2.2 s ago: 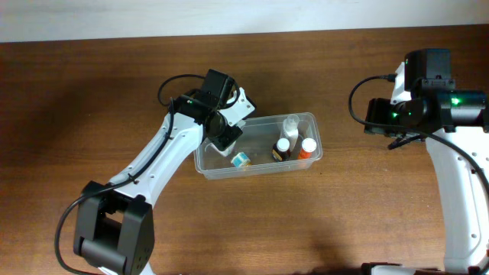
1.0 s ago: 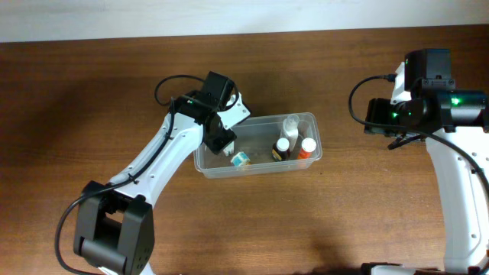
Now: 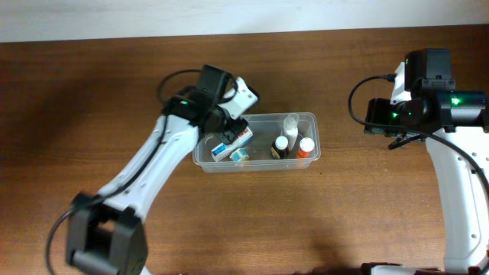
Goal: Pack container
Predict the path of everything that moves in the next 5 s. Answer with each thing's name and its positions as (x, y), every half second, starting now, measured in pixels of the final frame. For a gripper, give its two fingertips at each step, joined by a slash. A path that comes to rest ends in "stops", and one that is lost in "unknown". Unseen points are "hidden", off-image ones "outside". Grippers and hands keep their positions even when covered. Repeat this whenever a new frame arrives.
robot's left gripper: (233, 118)/(245, 130) (135, 89)/(175, 92) (124, 105)/(164, 103) (115, 131)/(159, 130) (118, 175)/(160, 173) stops
robot's right gripper: (367, 121)/(394, 125) (336, 89)/(377, 86) (336, 85)/(377, 82) (344, 114)/(386, 112) (348, 161)/(390, 159) (344, 169)/(384, 168) (345, 172)/(385, 171) (345, 181)/(385, 180) (342, 168)/(383, 163) stops

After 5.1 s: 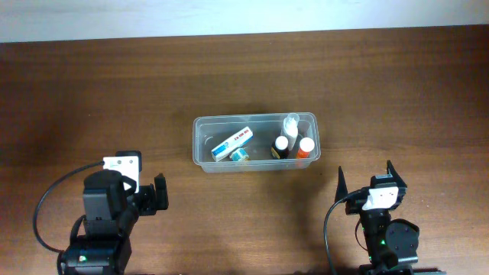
robot's left gripper: (119, 178)/(161, 176) (126, 174)/(166, 173) (121, 167)/(163, 167) (120, 172)/(162, 171) (124, 176)/(165, 175) stops

